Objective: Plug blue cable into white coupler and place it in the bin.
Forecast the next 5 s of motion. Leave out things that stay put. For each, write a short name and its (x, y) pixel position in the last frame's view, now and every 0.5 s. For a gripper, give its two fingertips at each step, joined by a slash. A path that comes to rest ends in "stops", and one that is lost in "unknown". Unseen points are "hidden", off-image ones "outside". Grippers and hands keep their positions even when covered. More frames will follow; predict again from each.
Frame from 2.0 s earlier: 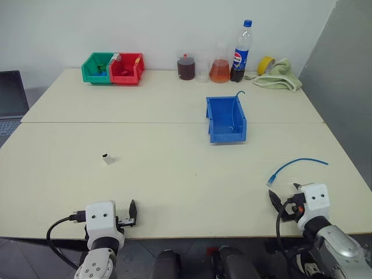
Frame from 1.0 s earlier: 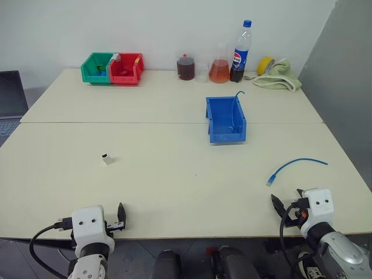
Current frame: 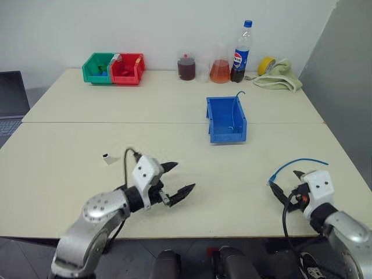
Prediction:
blue ethernet cable: (294, 165) (294, 165) (294, 165) (295, 166) (297, 167) (293, 167) (248, 164) (202, 169) (191, 173) stops
left gripper: (178, 163)/(196, 184) (197, 164)/(209, 188) (215, 165)/(222, 192) (219, 169)/(224, 196) (217, 171)/(224, 199) (215, 173)/(222, 201) (188, 179)/(202, 201) (145, 193)/(168, 205) (131, 194)/(156, 204) (134, 176)/(154, 192) (137, 159)/(152, 179)
right gripper: (269, 181)/(293, 170) (274, 177)/(282, 160) (279, 173)/(270, 150) (279, 175)/(270, 158) (279, 175)/(275, 167) (272, 171)/(271, 169) (225, 161)/(225, 159) (181, 165)/(181, 163) (175, 170)/(176, 164) (188, 171)/(190, 157) (200, 172)/(204, 150)

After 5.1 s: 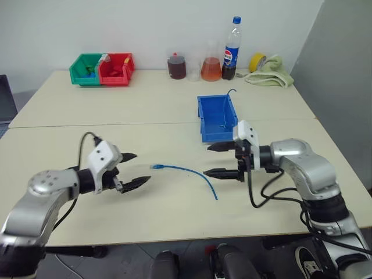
blue ethernet cable: (189, 174) (192, 173) (189, 174) (189, 174) (198, 164) (208, 153) (227, 130) (240, 114) (247, 107) stops
left gripper: (138, 156)/(151, 177) (153, 153)/(156, 173) (159, 156)/(160, 177) (158, 162)/(158, 175) (164, 162)/(165, 170) (174, 160)/(176, 165) (188, 153)/(190, 156) (199, 151)/(201, 153) (204, 150)/(206, 152) stops
right gripper: (203, 173)/(206, 149) (210, 178)/(216, 155) (214, 178)/(222, 155) (214, 180)/(221, 156) (212, 179)/(220, 156) (210, 178)/(220, 156) (211, 166)/(220, 150) (211, 149)/(219, 143) (207, 145)/(214, 143) (204, 144)/(209, 142) (203, 142)/(206, 141)

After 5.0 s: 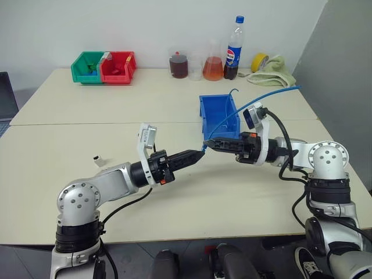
small white coupler: (99, 161) (99, 161) (99, 161) (99, 161) (99, 161) (99, 161) (99, 161) (99, 161) (107, 157) (116, 154) (134, 152)
left gripper: (203, 151)/(205, 153) (203, 154)/(207, 156) (202, 154)/(206, 157) (164, 159)/(177, 162) (109, 165)/(132, 165) (69, 169)/(100, 166) (86, 166)/(114, 160) (90, 162)/(115, 157) (99, 158)/(120, 155) (109, 154)/(124, 154) (129, 152)/(139, 154)

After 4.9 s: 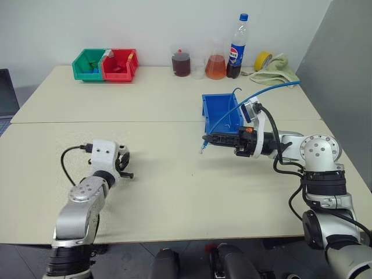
blue ethernet cable: (244, 105) (247, 105) (250, 104) (250, 105) (250, 106) (251, 106) (252, 108) stops
small white coupler: (123, 151) (166, 163) (175, 180) (167, 186) stops
left gripper: (117, 151)/(128, 152) (163, 162)/(171, 168) (173, 177)/(179, 186) (166, 183)/(171, 192) (167, 180)/(170, 196) (166, 179)/(171, 199) (160, 183)/(176, 195) (155, 186)/(180, 191) (153, 188)/(181, 190) (156, 188)/(179, 190) (158, 187)/(171, 189)
right gripper: (202, 138)/(203, 136) (204, 137)/(206, 135) (207, 137)/(209, 135) (208, 138)/(209, 136) (208, 139)/(210, 137) (208, 140)/(210, 139) (210, 142)/(211, 141) (211, 144)/(213, 143) stops

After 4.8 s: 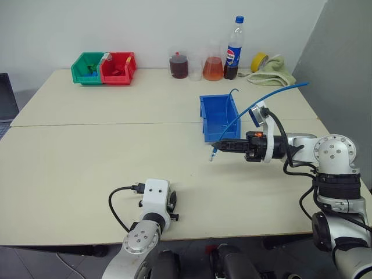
blue ethernet cable: (253, 110) (252, 111) (251, 111) (250, 111) (249, 111) (245, 111) (245, 109) (246, 108) (247, 108) (244, 110) (236, 115)
small white coupler: (167, 187) (161, 185) (158, 180) (158, 175) (156, 175) (158, 174) (156, 174) (155, 174) (155, 174) (160, 176) (171, 179)
left gripper: (160, 188)/(174, 190) (155, 185)/(166, 187) (152, 181)/(161, 182) (147, 179)/(163, 180) (135, 191)/(161, 200) (141, 170)/(151, 190) (152, 164)/(155, 188) (156, 163)/(157, 186) (157, 165)/(157, 187) (161, 171)/(162, 189) (171, 175)/(174, 189)
right gripper: (211, 145)/(213, 144) (210, 146)/(212, 144) (210, 146)/(211, 144) (209, 146)/(211, 144) (208, 145)/(210, 143) (205, 144)/(206, 143) (204, 143)/(206, 141) (205, 142)/(207, 140) (206, 142)/(207, 140) (203, 144)/(204, 142) (195, 148)/(196, 146)

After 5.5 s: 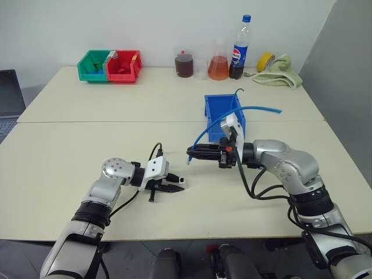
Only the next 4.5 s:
blue ethernet cable: (228, 119) (219, 132) (212, 143) (206, 154) (206, 154) (204, 156) (201, 158) (203, 164) (198, 164) (196, 162)
right gripper: (187, 153)/(188, 150) (181, 161)/(182, 157) (179, 167)/(180, 163) (177, 174)/(178, 170) (178, 174)/(179, 170) (177, 174)/(177, 170) stops

